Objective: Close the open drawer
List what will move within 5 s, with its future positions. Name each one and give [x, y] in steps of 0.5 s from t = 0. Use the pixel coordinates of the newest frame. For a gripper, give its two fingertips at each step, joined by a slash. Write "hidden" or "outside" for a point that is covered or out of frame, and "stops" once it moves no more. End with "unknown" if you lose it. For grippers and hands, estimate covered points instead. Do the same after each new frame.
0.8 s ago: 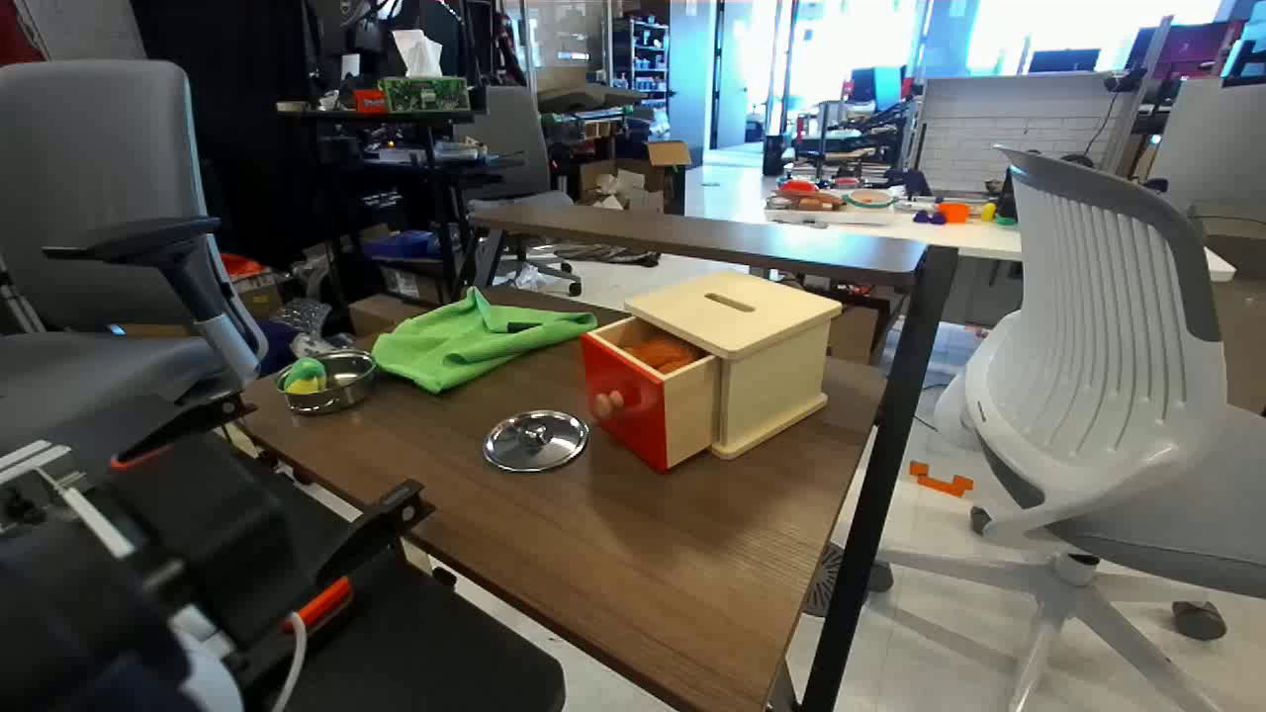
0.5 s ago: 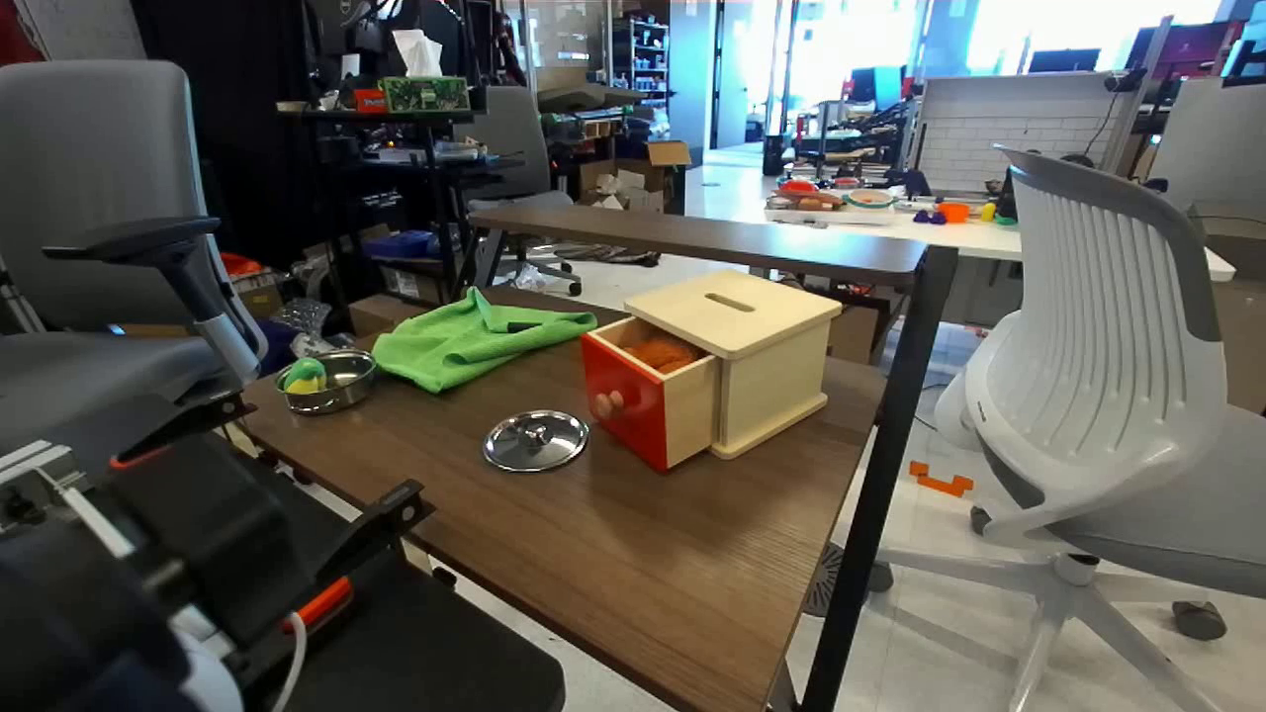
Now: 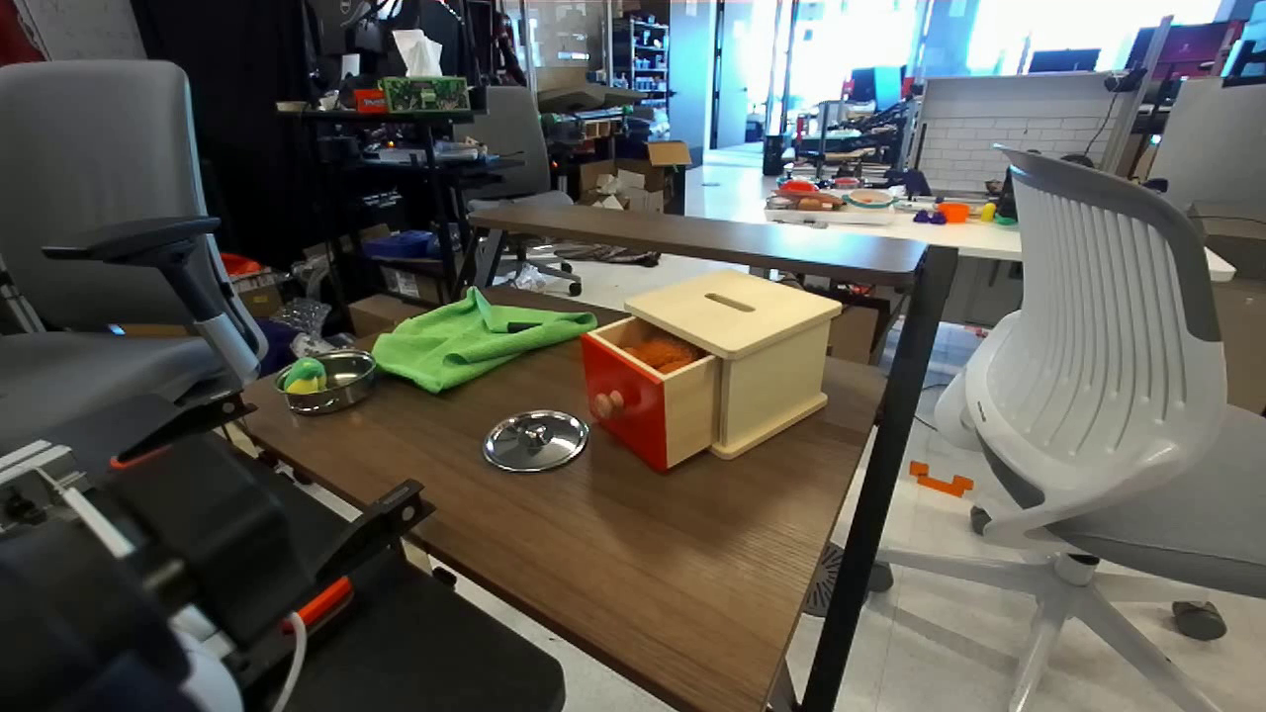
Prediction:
gripper: outside outside outside outside outside outside outside [382, 104]/[340, 91] [404, 183]/[368, 161] [478, 228]/[440, 209] [549, 330]/[507, 302]

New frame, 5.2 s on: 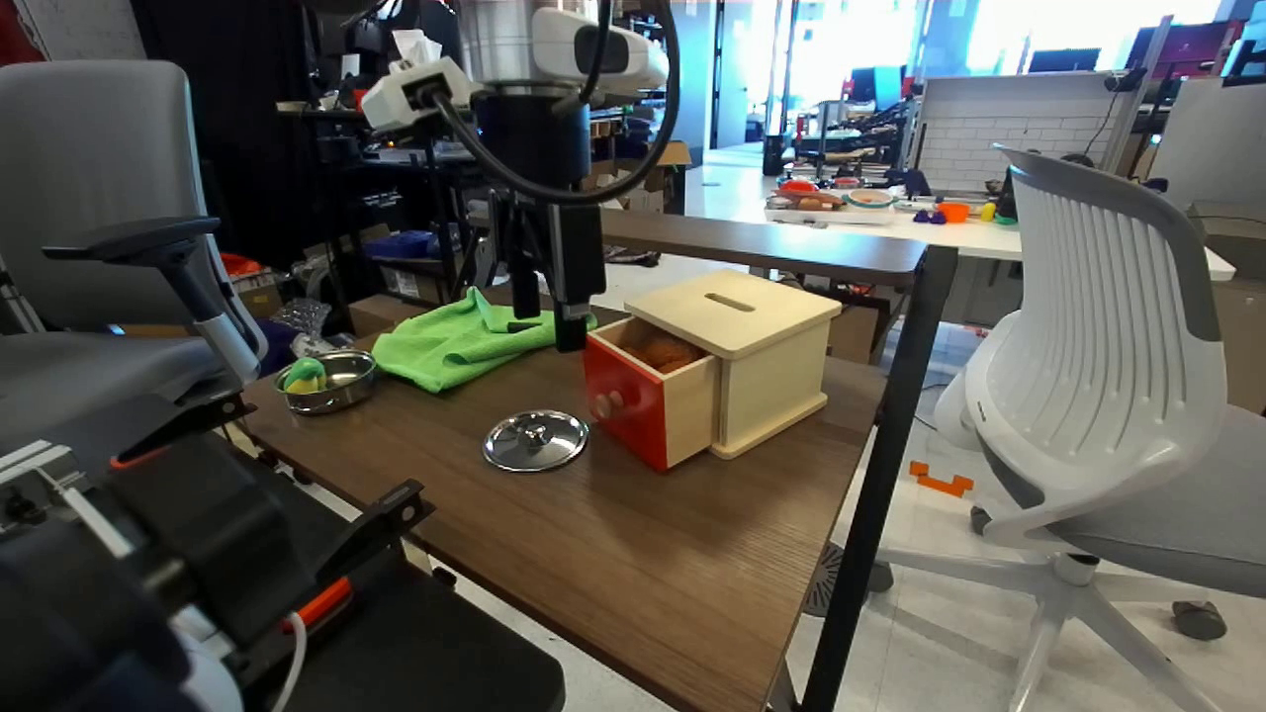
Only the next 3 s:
red-fronted wooden drawer: [667, 380] [667, 380] [667, 380] [678, 375] [702, 366] [710, 363] [712, 362]
gripper: [570, 350]/[528, 320] [614, 374]/[570, 342] [616, 397]/[573, 363] [645, 392]/[594, 364] [678, 389]/[624, 363] [693, 382]/[638, 357] [686, 391]/[628, 367]

